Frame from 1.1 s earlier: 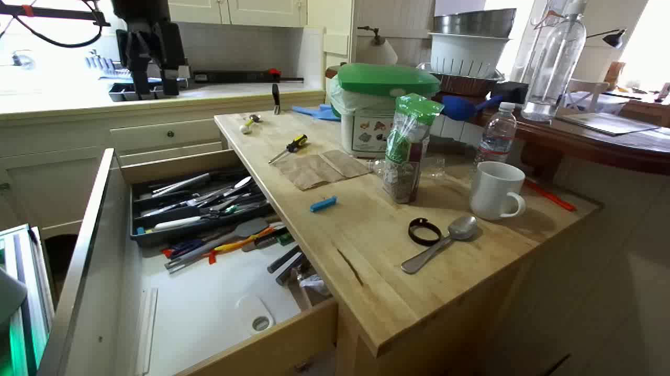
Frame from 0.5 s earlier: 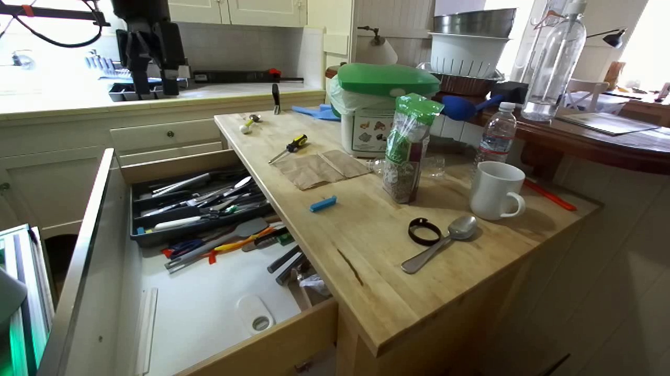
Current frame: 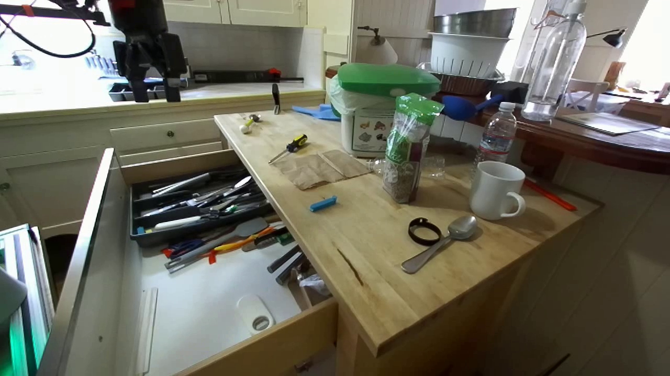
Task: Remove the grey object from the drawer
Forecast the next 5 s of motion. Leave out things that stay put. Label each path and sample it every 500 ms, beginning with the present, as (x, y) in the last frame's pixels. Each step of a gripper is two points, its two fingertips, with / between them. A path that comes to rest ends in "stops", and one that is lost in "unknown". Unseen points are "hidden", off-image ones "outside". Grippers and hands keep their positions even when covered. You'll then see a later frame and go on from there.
gripper: (174, 102)/(145, 104) (154, 137)/(133, 137) (159, 172)/(144, 163) (164, 179)/(150, 168) (187, 181)/(172, 171) (187, 219)/(172, 205) (187, 228)/(171, 214) (200, 245)/(183, 229) (200, 266)/(186, 248) (201, 272)/(191, 252) (201, 270)/(191, 250)

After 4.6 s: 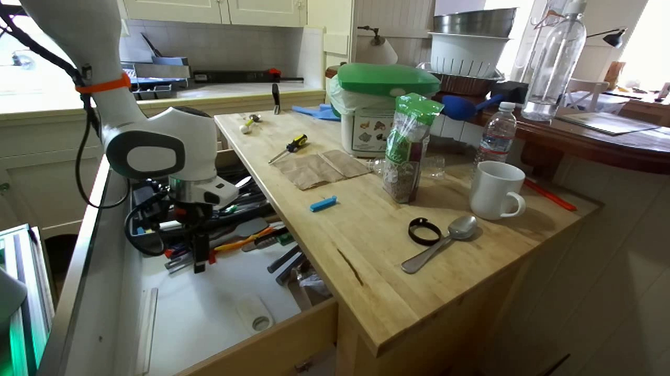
grey spatula: (219, 242) (219, 242) (219, 242) (219, 243) (225, 246) (229, 249) (230, 241) (213, 219) (190, 202) (169, 186) (194, 146)
gripper: (201, 271)/(191, 251) (202, 269)/(192, 249) (216, 260)/(205, 242) (217, 262)/(207, 245) (223, 270)/(213, 252) (219, 266)/(214, 257) (217, 261)/(216, 259) (210, 233)/(209, 232) (182, 215)/(179, 214) (160, 203)/(156, 203) (187, 165)/(183, 164)

